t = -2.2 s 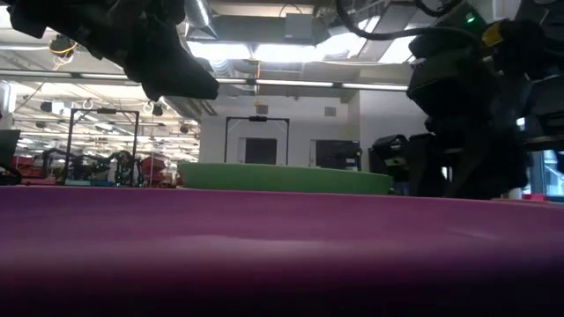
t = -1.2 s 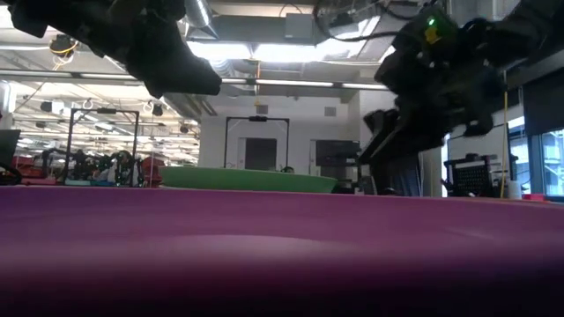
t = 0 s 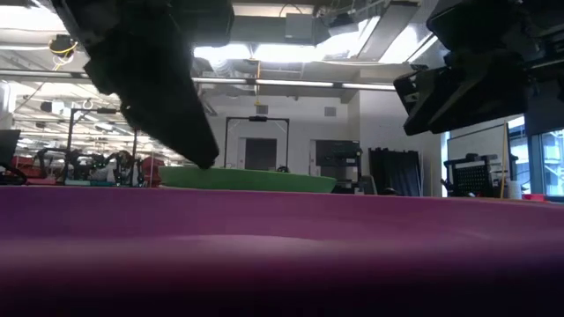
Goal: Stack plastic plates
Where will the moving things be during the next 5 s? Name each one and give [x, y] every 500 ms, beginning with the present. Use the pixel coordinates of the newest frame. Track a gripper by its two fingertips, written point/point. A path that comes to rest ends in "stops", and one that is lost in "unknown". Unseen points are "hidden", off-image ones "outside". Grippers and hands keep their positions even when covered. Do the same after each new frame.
purple plate: [282, 253] [282, 214] [272, 175] [262, 136] [256, 128] [256, 165] hidden hidden hidden hidden hidden
orange plate: [482, 205] hidden hidden hidden [482, 205] [482, 205] [482, 205] [482, 205] [482, 205] [461, 204] [397, 158]
left gripper: [204, 167]/[217, 154] [123, 207]/[141, 189] [166, 159]/[178, 145] [209, 110]/[216, 100] [233, 103]/[237, 95] [231, 158]/[234, 151] [222, 124]/[226, 117] [214, 91]/[218, 83] [214, 77]/[218, 66] stops
right gripper: [409, 135]/[404, 127] [412, 134]/[407, 126] [405, 136]/[400, 128] [398, 137]/[393, 130] [390, 139]/[384, 132] [379, 142]/[373, 135] [402, 160]/[396, 152] [425, 178]/[419, 169] [452, 201]/[449, 194] [445, 208]/[446, 199] [401, 161]/[404, 151]

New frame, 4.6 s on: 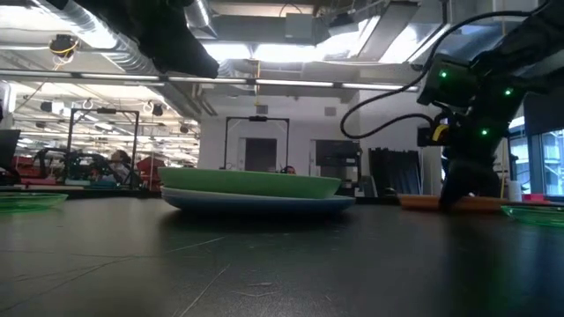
orange plate: [457, 203] [382, 147] [337, 113] hidden hidden hidden hidden hidden hidden hidden hidden
translucent green plate: [26, 202] [26, 202] [26, 202] [26, 202] [26, 202] [26, 202] [26, 202] [26, 202] [38, 200] [92, 152] [192, 111]
left gripper: [214, 77]/[218, 66] [214, 77]/[218, 66] [213, 78]/[217, 67] [211, 80]/[215, 68] [208, 81]/[212, 70] [150, 113]/[154, 104] [56, 168]/[64, 161] [1, 211]/[13, 200] [4, 215]/[12, 206] [72, 147]/[77, 140] [174, 95]/[178, 89]
right gripper: [443, 210]/[446, 200] [390, 148]/[393, 139] [354, 113]/[355, 104] [345, 116]/[339, 108] [335, 119]/[323, 111] [360, 122]/[349, 114] [389, 123]/[382, 116] stops

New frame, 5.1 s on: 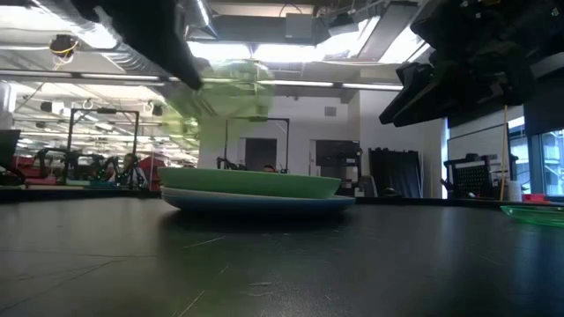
translucent green plate: [219, 107] [234, 132] [247, 153] hidden hidden hidden hidden hidden hidden hidden hidden
translucent green plate: [538, 215] [538, 215] [538, 215] [538, 215] [538, 215] [538, 215] [538, 215] [519, 214] [484, 208] [430, 187] [364, 156]
left gripper: [196, 90]/[202, 84] [211, 122]/[217, 116] [223, 149]/[229, 144] [228, 145]/[234, 139] [246, 113]/[252, 106] [247, 107]/[253, 99] [248, 101]/[253, 92] [248, 101]/[253, 92] [248, 101]/[253, 92] [237, 94]/[243, 85] [220, 81]/[225, 74]
right gripper: [384, 124]/[379, 117] [384, 124]/[379, 117] [384, 124]/[379, 117] [389, 125]/[383, 118] [420, 136]/[413, 131] [491, 178]/[478, 171] [562, 220]/[544, 212] [549, 222]/[537, 214] [526, 209]/[520, 203] [473, 183]/[468, 178] [406, 152]/[400, 146]

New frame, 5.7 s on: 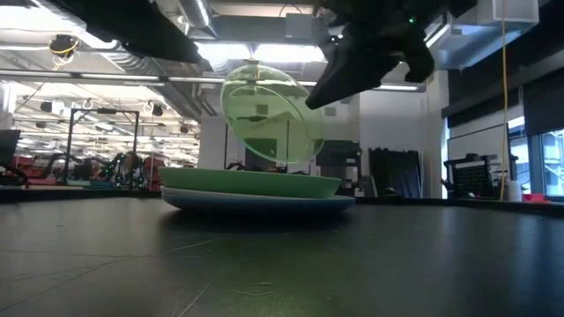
translucent green plate: [272, 114] [272, 136] [271, 153] hidden hidden hidden hidden hidden hidden hidden hidden
translucent pink plate: hidden hidden hidden hidden hidden hidden hidden hidden [529, 125] [403, 124] [279, 135]
left gripper: [196, 63]/[201, 57] [196, 65]/[200, 58] [195, 66]/[199, 59] [195, 69]/[200, 62] [198, 83]/[203, 76] stops
right gripper: [312, 109]/[306, 102] [304, 129]/[298, 122] [304, 142]/[299, 136] [357, 123]/[347, 117] [458, 88]/[428, 77] outside outside outside outside [399, 108]/[393, 97] [300, 124]/[296, 118]

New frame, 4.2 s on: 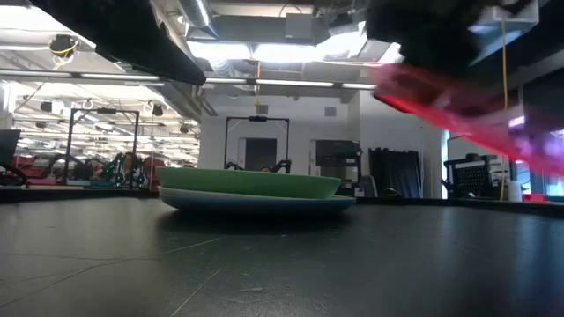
translucent pink plate: [478, 117] [353, 128] [276, 141] [268, 157] hidden hidden hidden hidden hidden hidden hidden
left gripper: [202, 85]/[206, 77] [202, 85]/[206, 77] [202, 85]/[206, 77] [202, 85]/[206, 77] [200, 87]/[204, 79] [200, 93]/[205, 85] [87, 136]/[134, 98] outside outside outside outside
right gripper: [458, 99]/[451, 85] [360, 115]/[354, 105] [298, 132]/[293, 126] [291, 152]/[287, 147] [309, 143]/[304, 138] [364, 135]/[358, 130] [388, 154]/[380, 148] stops

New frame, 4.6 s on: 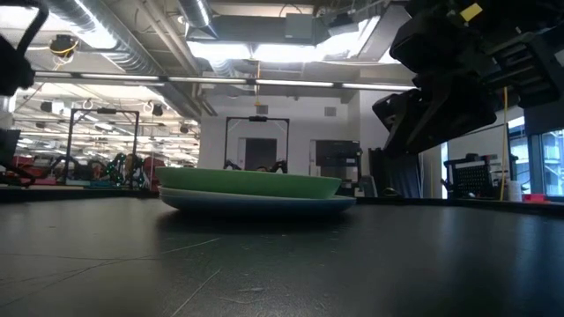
left gripper: outside outside outside [212, 91]/[217, 85] [215, 103]/[221, 96] [217, 114]/[224, 107] [207, 110]/[213, 103] [180, 91]/[184, 85] [161, 101]/[165, 95] [153, 89]/[156, 82] [149, 82]/[151, 75]
right gripper: [389, 158]/[382, 152] [386, 159]/[379, 153] [383, 159]/[376, 153] [381, 160]/[373, 154] [381, 162]/[373, 156] [381, 165]/[373, 159] [377, 143]/[371, 137] [375, 97]/[372, 91] [403, 98]/[400, 92] [433, 94]/[430, 88] [434, 102]/[431, 96]

